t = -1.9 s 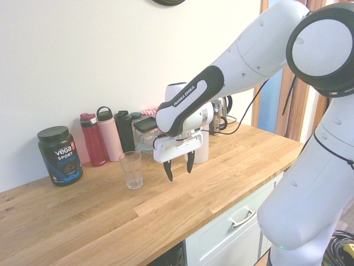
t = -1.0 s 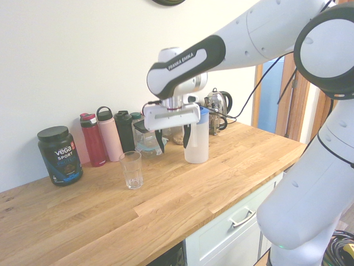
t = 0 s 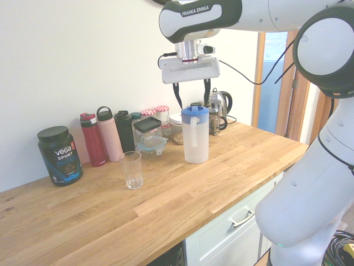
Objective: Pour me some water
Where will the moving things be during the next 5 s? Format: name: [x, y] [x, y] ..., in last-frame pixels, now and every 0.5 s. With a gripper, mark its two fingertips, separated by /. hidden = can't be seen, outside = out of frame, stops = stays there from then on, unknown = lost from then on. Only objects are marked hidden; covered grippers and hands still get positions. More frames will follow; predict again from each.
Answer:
translucent pitcher with blue lid: [196, 135] [196, 135] [196, 135] [196, 135] [196, 135] [194, 134] [193, 134] [193, 129] [194, 123] [189, 130] [180, 139]
robot gripper: [182, 109]/[205, 107] [190, 120]/[212, 117] [184, 130]/[205, 129] [183, 133]/[202, 132] [187, 136]/[200, 135] [190, 137]/[199, 135] [192, 136]/[199, 134] [196, 129]/[203, 127] [202, 121]/[208, 120] [202, 127]/[206, 125] [194, 126]/[195, 124]

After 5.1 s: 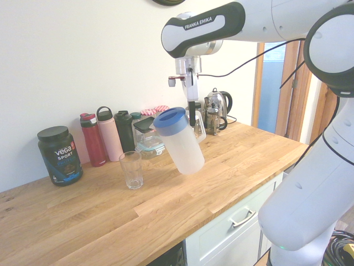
translucent pitcher with blue lid: [179, 140] [172, 145] [170, 141] [168, 143] [166, 145] [164, 146] [163, 146] [161, 146] [162, 139] [167, 126] [174, 124]
robot gripper: [192, 126]/[194, 124] [183, 131]/[184, 128] [178, 126]/[179, 124] [174, 127]/[175, 125] [170, 128]/[172, 126] [168, 129]/[169, 127] [166, 128]/[168, 126] [165, 128]/[167, 125] [167, 122]/[169, 120] [177, 111]/[179, 109] [185, 113]/[189, 111]

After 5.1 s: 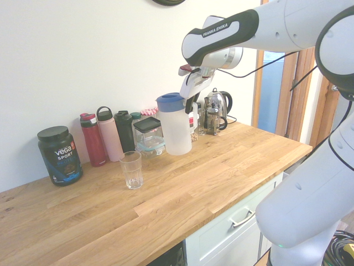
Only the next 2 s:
translucent pitcher with blue lid: [175, 124] [187, 126] [192, 133] [197, 136] [197, 136]
robot gripper: [187, 114]/[192, 111] [196, 119]/[202, 117] [201, 126]/[207, 124] [206, 130]/[211, 128] [205, 131]/[213, 127]

